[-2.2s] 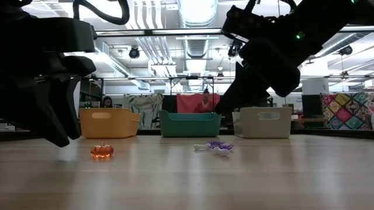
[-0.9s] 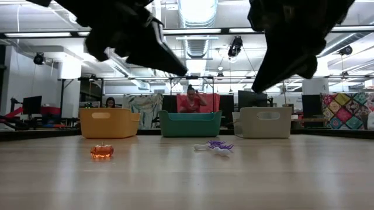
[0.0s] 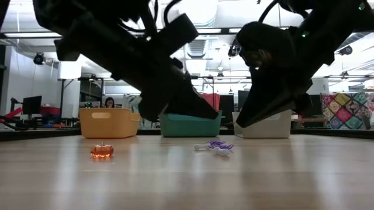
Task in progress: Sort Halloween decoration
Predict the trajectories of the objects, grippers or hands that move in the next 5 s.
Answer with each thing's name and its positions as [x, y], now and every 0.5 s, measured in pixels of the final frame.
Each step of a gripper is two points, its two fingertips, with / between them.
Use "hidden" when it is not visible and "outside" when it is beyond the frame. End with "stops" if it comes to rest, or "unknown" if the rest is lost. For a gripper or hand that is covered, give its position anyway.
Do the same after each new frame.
purple toy spider: [222, 148] [222, 148] [222, 148] [221, 148] [220, 148] [224, 147] [230, 147] [233, 148] [233, 148] hidden [237, 148]
robot's left gripper: [215, 114]/[215, 114] [221, 131]/[221, 131] [218, 137]/[218, 137] [214, 140]/[214, 140] [209, 145]/[209, 145] [208, 136]/[208, 136] [175, 77]/[175, 77] [146, 63]/[146, 63] stops
robot's right gripper: [242, 124]/[242, 124] [238, 126]/[244, 131] [234, 129]/[244, 136] [236, 147]/[239, 146] [222, 155]/[226, 156] [223, 152]/[223, 152] [215, 124]/[215, 124] [227, 121]/[227, 121] [233, 127]/[232, 128] [231, 154]/[230, 151] [229, 154]/[229, 153]

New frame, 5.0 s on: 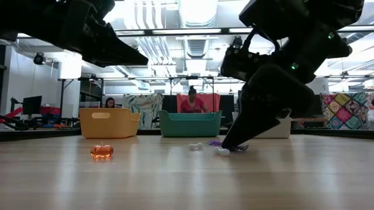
robot's left gripper: [147, 61]/[147, 61] [149, 50]/[149, 50] [151, 48]/[151, 48] [202, 82]/[202, 82] [231, 123]/[231, 123] [228, 137]/[228, 137] [228, 137]/[228, 137] [228, 137]/[228, 137] [233, 149]/[233, 149] stops
robot's right gripper: [229, 154]/[229, 153] [218, 126]/[218, 126] [231, 117]/[231, 117] [268, 128]/[268, 128] [269, 140]/[269, 140] [248, 128]/[253, 132] [244, 125]/[253, 134] [248, 130]/[257, 138] [248, 128]/[257, 137] [241, 142]/[250, 151] [243, 150]/[250, 157]

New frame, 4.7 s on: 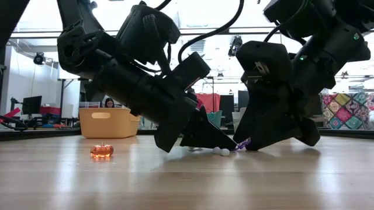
robot's left gripper: [232, 150]/[232, 150] [232, 150]/[232, 150] [229, 135]/[229, 135] [211, 63]/[211, 63] [152, 18]/[152, 18] [141, 11]/[141, 11] [131, 51]/[131, 51] [122, 75]/[115, 66] [120, 123]/[109, 122] [112, 144]/[99, 146] [116, 155]/[106, 160]
robot's right gripper: [241, 149]/[249, 157] [247, 154]/[248, 155] [248, 143]/[248, 143] [227, 108]/[227, 108] [202, 80]/[202, 80] [194, 101]/[195, 102] [187, 99]/[193, 100] [199, 70]/[203, 72] [206, 54]/[208, 58] [215, 66]/[217, 70] [214, 68]/[216, 72]

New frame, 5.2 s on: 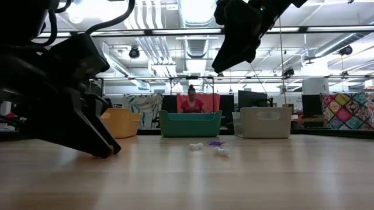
robot's left gripper: [112, 159]/[104, 162] [110, 154]/[106, 155] [135, 113]/[133, 112] [191, 59]/[191, 59] [211, 46]/[212, 45] [224, 58]/[226, 57] [249, 78]/[251, 78] [255, 87]/[258, 87] [250, 88]/[257, 88] [236, 66]/[242, 65] [201, 49]/[203, 44]
robot's right gripper: [214, 68]/[216, 72] [215, 66]/[217, 70] [243, 41]/[243, 47] [261, 35]/[259, 40] [259, 17]/[254, 24] outside/[256, 1] outside outside outside outside/[263, 4] [259, 36]/[254, 44]

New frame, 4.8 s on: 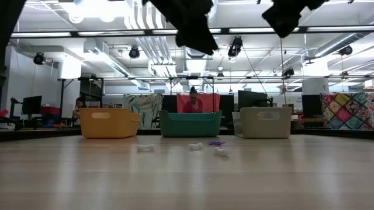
white toy bone: [196, 146] [196, 146] [196, 146] [195, 146] [192, 143] [163, 102] hidden hidden hidden hidden hidden
robot's left gripper: [212, 53]/[216, 49] [181, 48]/[181, 39] [143, 40]/[143, 29] [130, 32]/[128, 20] [130, 34]/[128, 21] [127, 27]/[124, 13] outside [112, 1]/outside [113, 6]/outside [118, 26]/[114, 14] [128, 60]/[122, 50]
robot's right gripper: [272, 3]/[264, 15] [246, 61]/[242, 68] [207, 91]/[205, 93] [200, 141]/[197, 138] [200, 152]/[200, 152] [158, 100]/[158, 100] [132, 80]/[133, 80] [117, 95]/[117, 95] [114, 87]/[119, 88] [152, 73]/[154, 75] [198, 53]/[198, 57]

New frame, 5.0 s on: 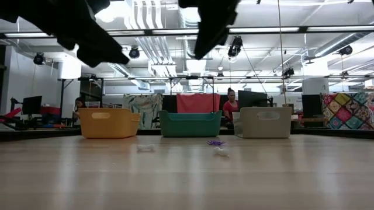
white toy bone: [146, 148] [146, 148] [146, 148] [146, 148] [140, 132] [129, 105] [123, 89] hidden hidden hidden hidden
robot's left gripper: [128, 60]/[122, 50] [136, 98]/[131, 96] [147, 134]/[147, 140] [145, 150]/[144, 151] [145, 120]/[145, 120] [132, 84]/[132, 84] [116, 102]/[116, 102] [114, 119]/[114, 119] [126, 86]/[126, 86] [151, 41]/[151, 41] [173, 57]/[173, 57]
robot's right gripper: [198, 53]/[198, 57] [238, 53]/[236, 58] [266, 56]/[262, 60] [270, 67]/[266, 70] [277, 64]/[272, 67] [288, 59]/[283, 63] [288, 59]/[283, 63] [285, 60]/[280, 64] [251, 64]/[249, 65] [220, 102]/[220, 102] [216, 118]/[217, 117]

